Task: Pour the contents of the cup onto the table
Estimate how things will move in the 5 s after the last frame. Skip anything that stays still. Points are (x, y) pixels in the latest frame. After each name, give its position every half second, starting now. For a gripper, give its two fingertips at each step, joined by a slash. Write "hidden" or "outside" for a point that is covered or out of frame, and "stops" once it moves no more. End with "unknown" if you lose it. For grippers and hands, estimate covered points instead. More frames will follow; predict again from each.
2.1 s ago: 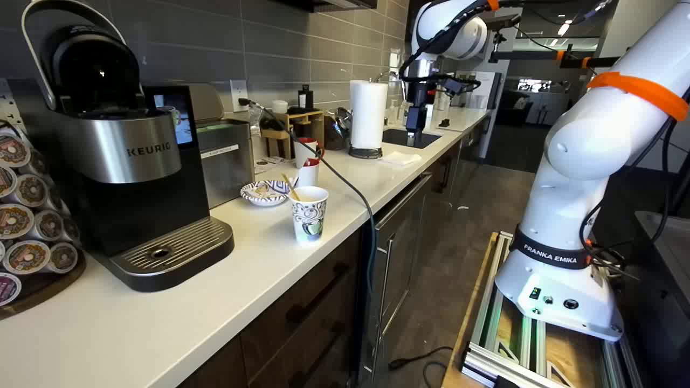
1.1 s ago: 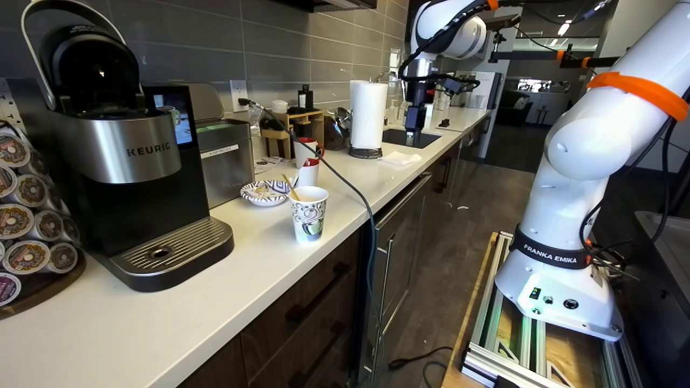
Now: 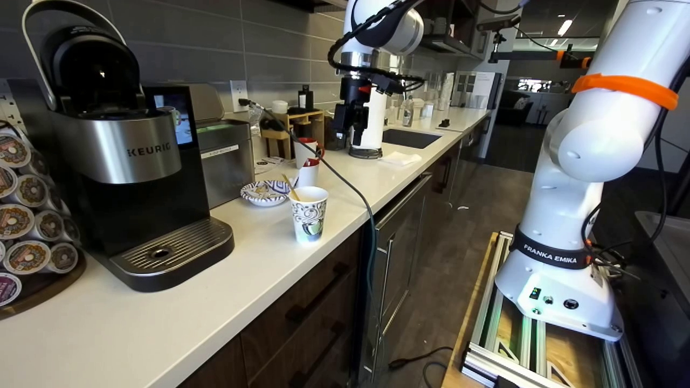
patterned paper cup: (309, 213) (309, 213) (309, 213) (309, 213) (309, 213) (308, 214) (309, 206) (327, 181) (365, 147) (376, 132) (377, 120)
wooden stir stick: (300, 202) (300, 202) (300, 202) (300, 202) (300, 202) (299, 202) (301, 194) (318, 170) (357, 135) (369, 120) (370, 111)
gripper: (356, 146)/(342, 149) (349, 154)/(334, 159) (343, 162)/(324, 169) (341, 163)/(321, 170) (337, 176)/(318, 183) (325, 191)/(315, 195) (314, 191)/(313, 191) (336, 156)/(336, 156) (382, 122)/(381, 123) (386, 119)/(385, 119) (387, 102)/(386, 103)

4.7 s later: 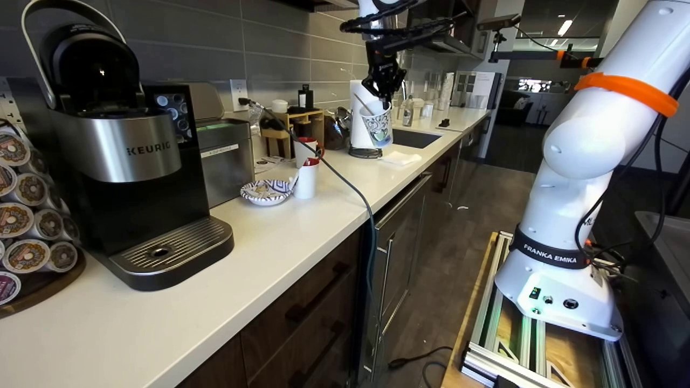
patterned paper cup: (377, 126) (377, 114) (371, 117) (365, 122) (362, 123) (358, 124) (358, 116) (358, 107) (355, 113) (349, 111) (335, 121)
wooden stir stick: (370, 114) (370, 108) (363, 114) (357, 121) (352, 124) (347, 127) (335, 148) (322, 170) stops
gripper: (388, 110)/(387, 110) (386, 98)/(386, 99) (372, 107)/(371, 108) (370, 108)/(369, 108) (368, 108)/(367, 109) (358, 112)/(357, 113) (358, 99)/(358, 100) (351, 95)/(351, 96) (349, 99)/(349, 100) (350, 97)/(349, 98) (345, 104)/(344, 105)

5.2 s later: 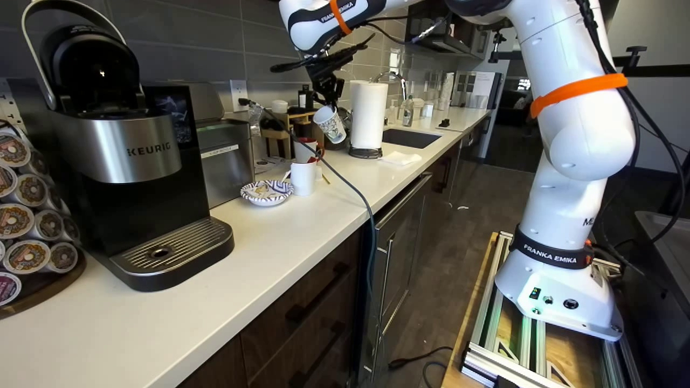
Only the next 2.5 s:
patterned paper cup: (330, 125) (334, 136) (339, 148) (343, 156) (345, 159) (346, 161)
gripper: (337, 111)/(336, 111) (327, 128)/(326, 128) (344, 142)/(343, 142) (357, 153)/(356, 152) (365, 153)/(351, 148) (379, 126)/(354, 121)

